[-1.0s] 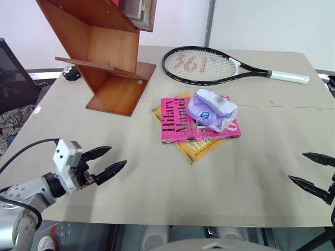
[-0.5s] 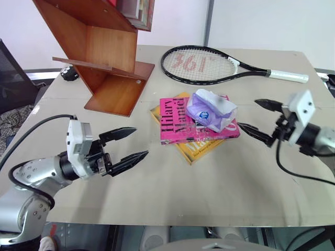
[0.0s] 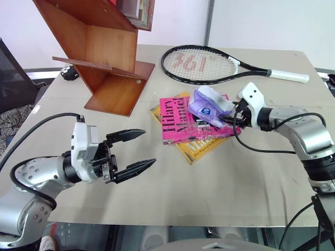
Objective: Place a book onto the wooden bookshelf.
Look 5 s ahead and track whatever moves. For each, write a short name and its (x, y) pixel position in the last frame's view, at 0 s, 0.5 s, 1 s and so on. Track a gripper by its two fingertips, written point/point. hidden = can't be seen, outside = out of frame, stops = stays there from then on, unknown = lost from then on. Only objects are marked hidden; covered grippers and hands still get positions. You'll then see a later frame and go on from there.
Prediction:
purple tissue pack: (211, 107) (272, 115) (289, 125) (289, 125) (289, 125) (289, 125) (290, 127) (291, 128) (291, 129) (295, 130) (295, 130)
pink book: (200, 119) (200, 118) (197, 118) (197, 118) (189, 118) (171, 117) (172, 117) (174, 118) (175, 118) (179, 117) (176, 115)
left gripper: (146, 131)/(156, 159) (172, 118)/(182, 151) (191, 107)/(199, 137) (159, 129)/(169, 149) (143, 135)/(156, 153) (144, 133)/(159, 149) (151, 133)/(158, 150) (158, 133)/(157, 150) (152, 138)/(155, 154) (156, 131)/(159, 147) (157, 119)/(159, 135)
right gripper: (222, 106)/(218, 117) (287, 119)/(283, 121) (313, 128)/(292, 137) (247, 120)/(245, 123) (222, 119)/(221, 121) (210, 122)/(209, 125) (229, 132)/(226, 149) (248, 142)/(243, 173) (250, 141)/(246, 171) (246, 136)/(242, 168) (246, 136)/(241, 167)

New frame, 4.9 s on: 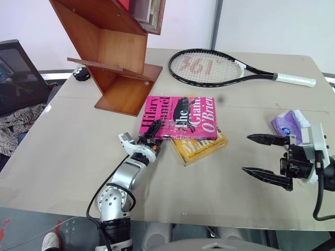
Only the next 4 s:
pink book: (179, 118) (164, 105) (185, 77) (186, 26) (116, 23) (107, 41) (110, 47) (113, 53) (116, 59)
left gripper: (161, 120)/(163, 136) (143, 115)/(145, 130) (163, 84)/(159, 94) (172, 30)/(160, 22) (111, 40)/(109, 22) (106, 51)/(105, 34) (119, 61)/(111, 35) (132, 71)/(118, 35) (161, 94)/(149, 49)
right gripper: (247, 136)/(242, 168) (244, 135)/(239, 165) (241, 132)/(236, 161) (246, 120)/(238, 148) (273, 88)/(258, 113) (280, 73)/(262, 104) (278, 72)/(262, 102) (277, 72)/(261, 101) (274, 72)/(261, 101)

